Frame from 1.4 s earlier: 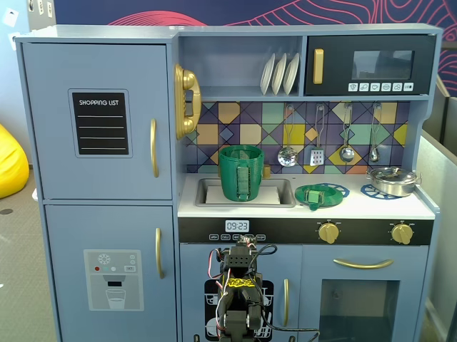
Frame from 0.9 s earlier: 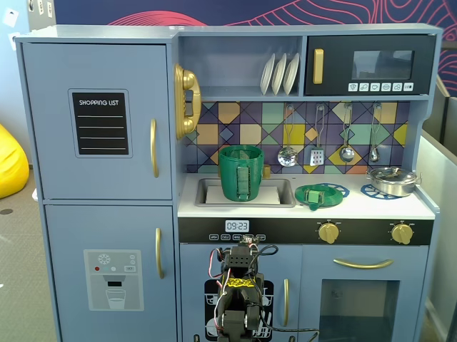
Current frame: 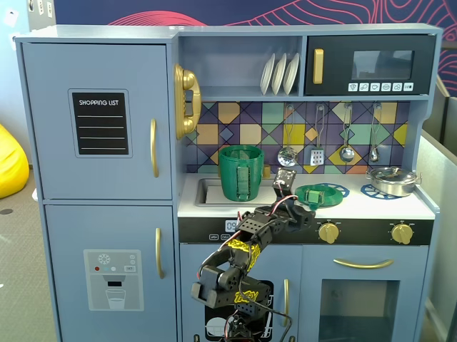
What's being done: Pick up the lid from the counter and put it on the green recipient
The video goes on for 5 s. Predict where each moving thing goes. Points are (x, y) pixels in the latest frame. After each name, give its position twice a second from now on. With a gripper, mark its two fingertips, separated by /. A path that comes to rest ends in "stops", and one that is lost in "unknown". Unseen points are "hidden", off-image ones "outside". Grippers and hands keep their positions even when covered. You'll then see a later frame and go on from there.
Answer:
green plastic lid: (318, 196) (318, 196) (318, 196) (320, 195) (291, 162) (262, 129) (244, 137) (241, 148) stops
black robot gripper: (313, 211)/(298, 211) (323, 202)/(307, 202) (327, 197)/(312, 197) (323, 197)/(313, 197) (296, 166)/(286, 166) (268, 135)/(258, 135) (255, 142)/(244, 142) (254, 151)/(243, 151) (258, 154)/(242, 154) (257, 177)/(242, 177) (255, 206)/(242, 206)

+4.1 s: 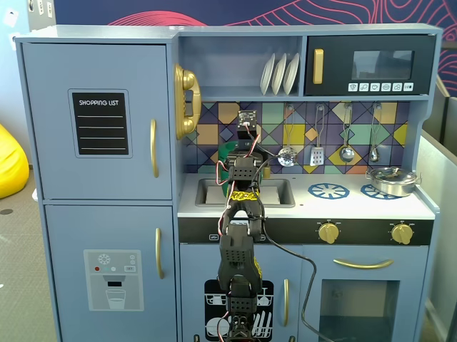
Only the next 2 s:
black robot gripper: (258, 154)/(242, 154) (257, 183)/(242, 183) (255, 211)/(241, 211) (252, 230)/(242, 230) (249, 243)/(242, 243)

